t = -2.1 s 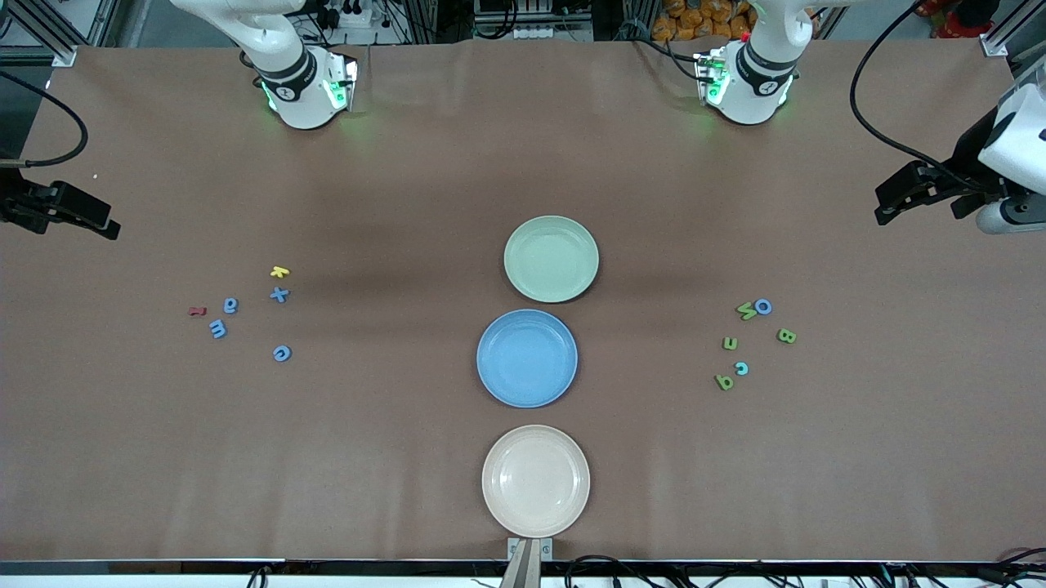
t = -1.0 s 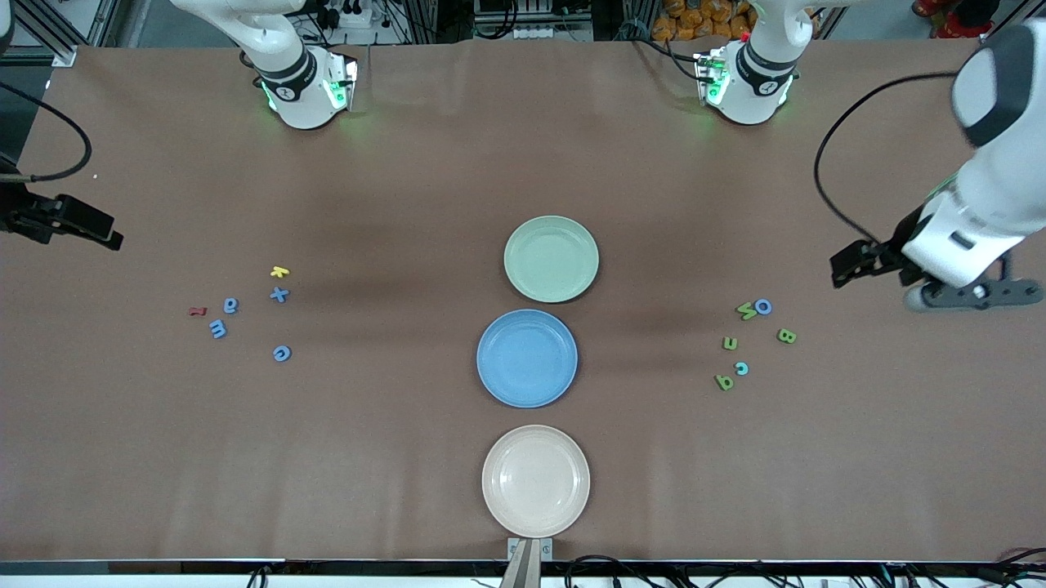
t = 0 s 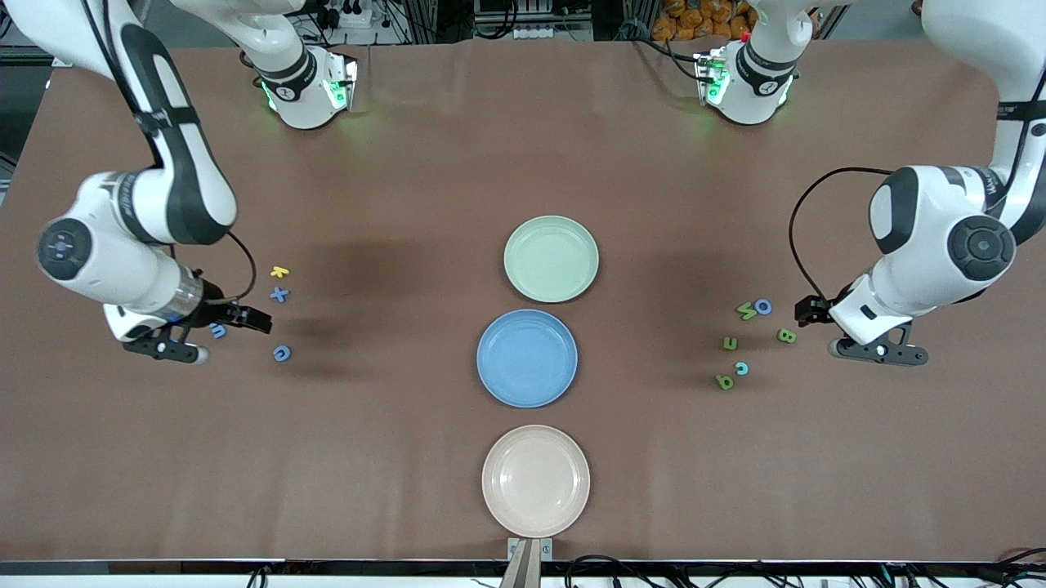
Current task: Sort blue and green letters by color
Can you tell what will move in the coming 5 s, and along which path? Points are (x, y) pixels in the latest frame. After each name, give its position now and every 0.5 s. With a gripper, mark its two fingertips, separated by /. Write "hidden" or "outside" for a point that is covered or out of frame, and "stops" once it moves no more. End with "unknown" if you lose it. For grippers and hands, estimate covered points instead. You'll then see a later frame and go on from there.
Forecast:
blue letter G: (281, 353) (281, 353) (281, 353) (284, 356) (285, 358) (310, 366) (379, 366) (445, 365) (497, 360) (515, 356) (515, 356)
green letter B: (786, 336) (786, 336) (786, 336) (786, 336) (786, 336) (786, 336) (786, 336) (786, 337) (788, 338) (781, 339) (746, 336)
robot's left gripper: (802, 324)/(846, 329) (783, 324)/(829, 335) (778, 322)/(821, 335) (778, 326)/(818, 339) (783, 328)/(821, 341) (781, 328)/(816, 340) (779, 330)/(812, 341) (784, 335)/(800, 341) (788, 342)/(803, 347) (782, 344)/(798, 350) (740, 334)/(757, 340)
robot's right gripper: (224, 320)/(267, 328) (258, 339)/(296, 346) (270, 345)/(304, 352) (280, 352)/(295, 354) (279, 354)/(293, 357) (302, 362)/(317, 367) (366, 362)/(382, 367) (441, 361)/(458, 364) (491, 356)/(508, 357) (480, 350)/(516, 354) (406, 358)/(449, 368)

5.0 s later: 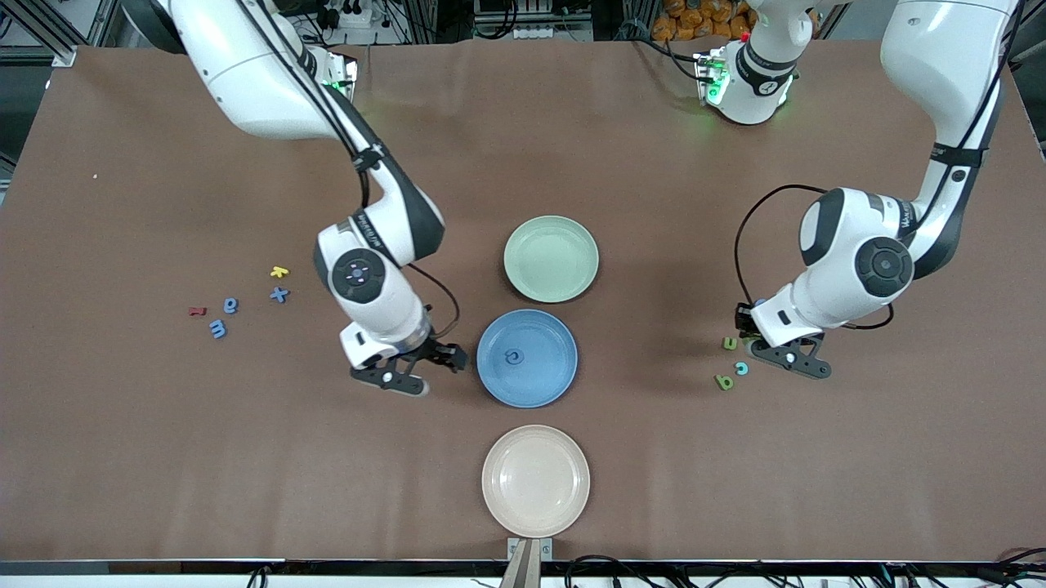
blue letter X: (279, 296) hidden hidden (279, 296) (279, 296) (279, 296) (279, 296) (284, 303) (290, 314) (345, 342) (410, 352)
green letter B: (749, 336) (696, 325) hidden hidden hidden hidden (557, 260) stops
robot's left gripper: (742, 335)/(759, 340) (684, 321)/(701, 325) (622, 291)/(639, 293) (561, 252)/(577, 251) (543, 242)/(560, 240) (539, 262)/(579, 255) (610, 312)/(657, 314) (677, 323)/(723, 330) (713, 315)/(755, 334) (714, 306)/(747, 336) (719, 299)/(749, 328)
robot's right gripper: (409, 357)/(452, 368) (330, 343)/(371, 355) (263, 322)/(298, 341) (244, 304)/(278, 322) (256, 299)/(288, 317) (261, 293)/(291, 309) (271, 296)/(284, 303) (272, 295)/(284, 302) (281, 315)/(295, 320) (335, 350)/(350, 353) (396, 362)/(412, 362)

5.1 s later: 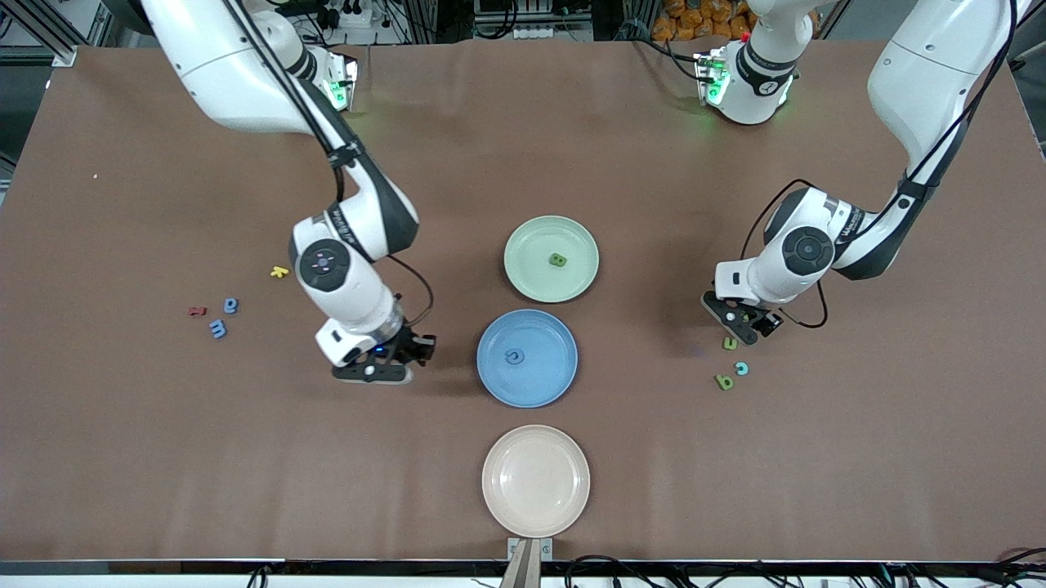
blue letter X: (420, 353) (478, 346) (494, 353) stops
robot's left gripper: (721, 298)/(751, 327) (725, 297)/(751, 323) (730, 299)/(754, 325) (735, 302)/(755, 326) (737, 308)/(748, 321) (731, 315)/(741, 327) (684, 319)/(695, 330) (615, 288)/(628, 296) (572, 265)/(586, 271) (553, 254)/(567, 259) (540, 256)/(573, 264)
robot's right gripper: (408, 361)/(424, 361) (476, 346)/(492, 344) (495, 349)/(520, 344) (447, 361)/(492, 356) (351, 367)/(397, 365) (271, 354)/(317, 351) (204, 326)/(249, 326) (184, 309)/(225, 314) (201, 308)/(240, 313) (215, 305)/(242, 309) (223, 306)/(235, 309)

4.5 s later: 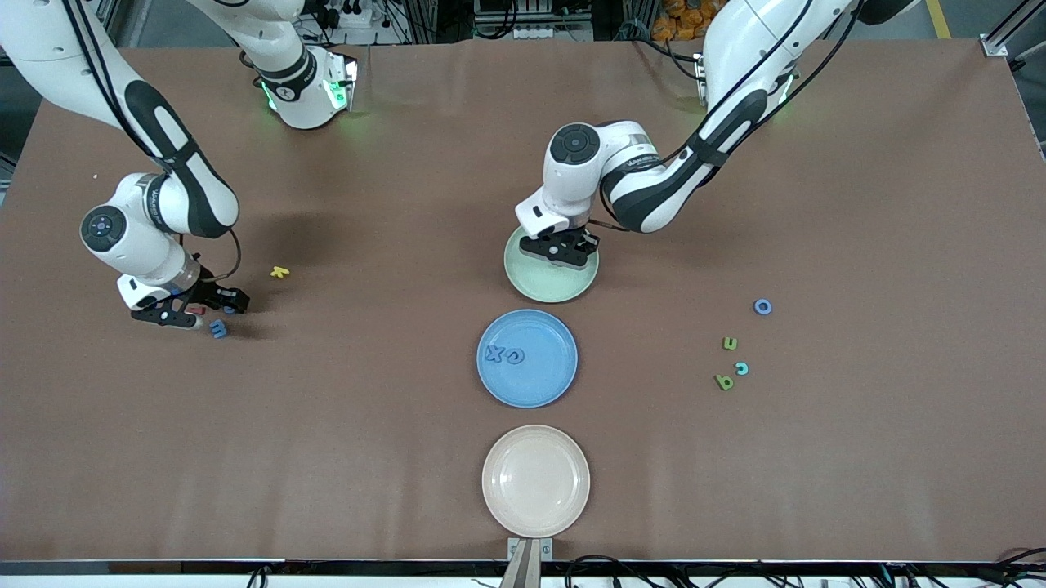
blue lowercase letter g: (230, 305) (231, 306) (232, 307) (277, 327) (354, 349) (423, 360) (458, 364) (493, 369) stops
robot's left gripper: (552, 254)/(567, 259) (539, 256)/(573, 265) (583, 285)/(630, 288) (639, 309)/(688, 308) (692, 331)/(743, 329) (721, 340)/(770, 335) (711, 347)/(753, 342) (713, 352)/(755, 350) (707, 348)/(749, 349) (719, 349)/(758, 352) (718, 349)/(754, 352)
robot's right gripper: (216, 305)/(242, 309) (223, 306)/(234, 308) (228, 306)/(239, 309) (266, 328)/(277, 332) (354, 350)/(365, 354) (432, 366)/(445, 367) (486, 360)/(498, 360) (488, 353)/(518, 351) (454, 359)/(496, 359) (359, 376)/(402, 374) (244, 371)/(290, 358)

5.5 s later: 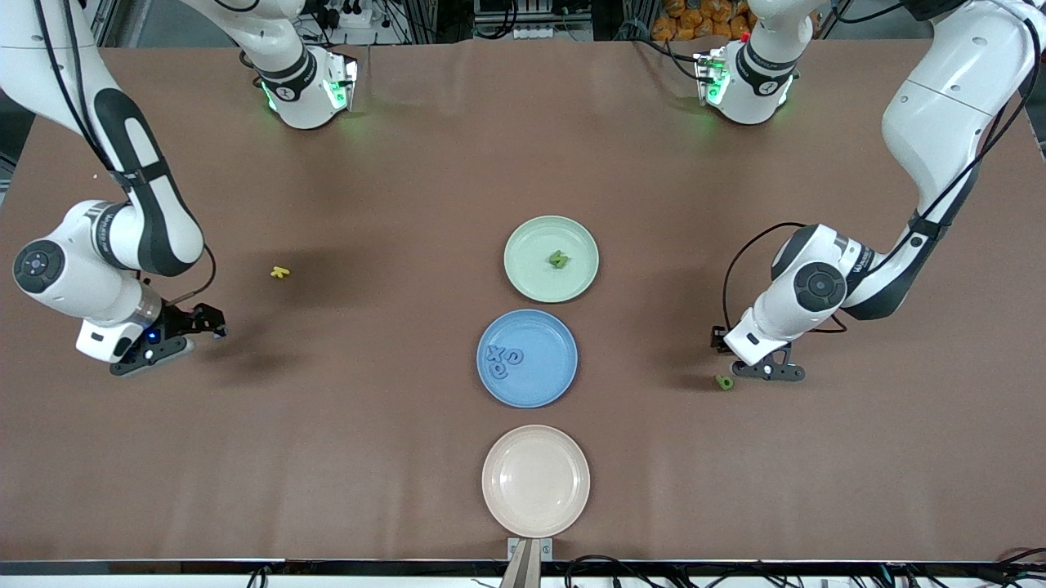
blue letter E: (217, 328) (217, 328) (217, 328) (217, 328) (220, 331) (246, 339) (318, 350) (397, 355) (464, 357) (497, 352) (503, 354)
robot's left gripper: (720, 350)/(746, 352) (726, 350)/(738, 351) (724, 350)/(736, 352) (700, 349)/(712, 350) (653, 333)/(665, 334) (577, 298)/(588, 298) (543, 282)/(554, 281) (532, 292)/(566, 287) (575, 318)/(621, 318) (625, 331)/(671, 344) (697, 348)/(740, 372)
robot's right gripper: (177, 350)/(220, 332) (189, 333)/(230, 315) (198, 334)/(236, 317) (207, 335)/(235, 323) (214, 334)/(226, 329) (238, 343)/(250, 341) (316, 355)/(328, 355) (404, 364)/(416, 364) (456, 361)/(469, 360) (489, 356)/(502, 354) (477, 350)/(517, 347)

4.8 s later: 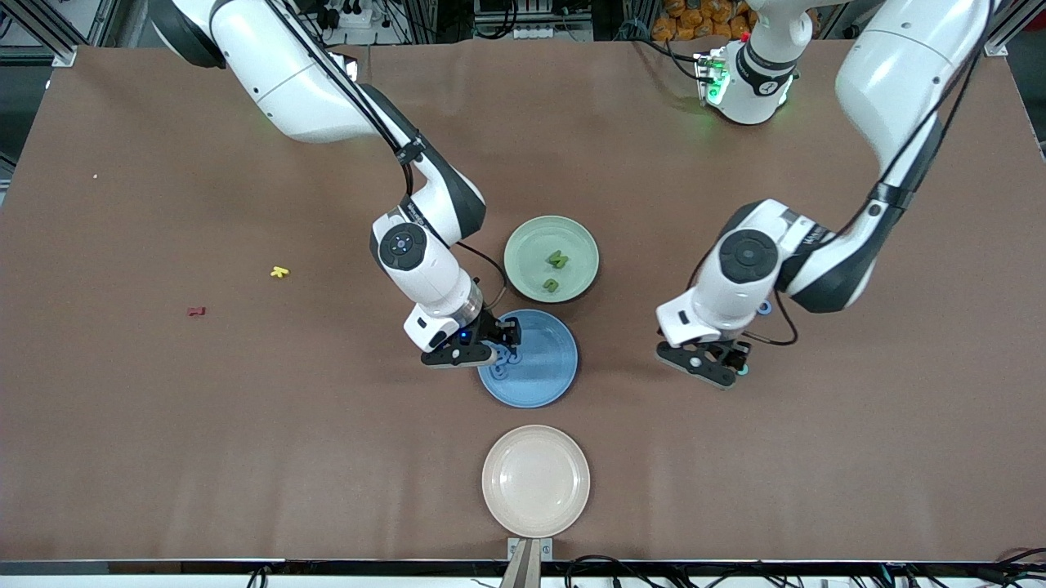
robot's left gripper: (674, 346)/(720, 366) (713, 348)/(754, 375) (719, 356)/(759, 385) (714, 363)/(751, 392) (711, 365)/(744, 395) (710, 368)/(740, 396) (715, 375)/(743, 400) (720, 382)/(739, 399) (721, 389)/(735, 401) (692, 379)/(707, 390) (621, 333)/(638, 341)
robot's right gripper: (486, 352)/(514, 349) (457, 355)/(500, 354) (365, 385)/(408, 391) (274, 399)/(317, 407) (204, 406)/(250, 413) (124, 362)/(176, 368) (63, 298)/(120, 306) (16, 260)/(77, 269) outside/(48, 240) (31, 234)/(98, 240) (39, 238)/(106, 244)

